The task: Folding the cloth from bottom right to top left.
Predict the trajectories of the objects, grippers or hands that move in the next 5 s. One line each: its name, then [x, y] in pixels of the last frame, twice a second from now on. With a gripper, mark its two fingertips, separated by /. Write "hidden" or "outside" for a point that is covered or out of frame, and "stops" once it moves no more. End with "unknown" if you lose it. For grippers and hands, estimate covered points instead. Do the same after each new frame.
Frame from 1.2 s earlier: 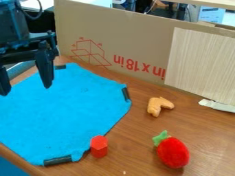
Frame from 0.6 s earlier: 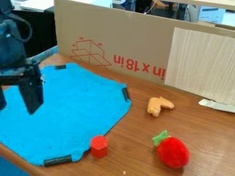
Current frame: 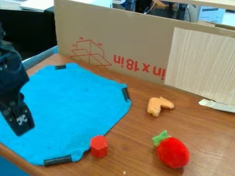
blue cloth: [58, 112] [58, 112] [58, 112] [58, 112] [58, 112] [58, 112] [57, 112] [56, 111] [58, 107] [59, 98] [59, 92]
black robot gripper: [24, 134]/[15, 122] [37, 151]/[26, 143] [51, 168]/[42, 159] [55, 175]/[49, 164] [61, 174]/[56, 164] [65, 170]/[60, 163] [52, 162]/[49, 155] [42, 144]/[39, 139] [52, 104]/[48, 101] [63, 79]/[59, 77] [66, 70]/[62, 69]

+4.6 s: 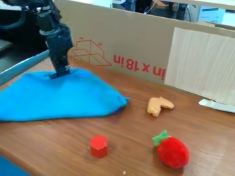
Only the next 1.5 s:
blue cloth: [59, 97] [59, 91] stops
black robot gripper: [65, 74]/[61, 73] [66, 69]/[62, 68] [67, 66]/[61, 63] [69, 67]/[59, 61]

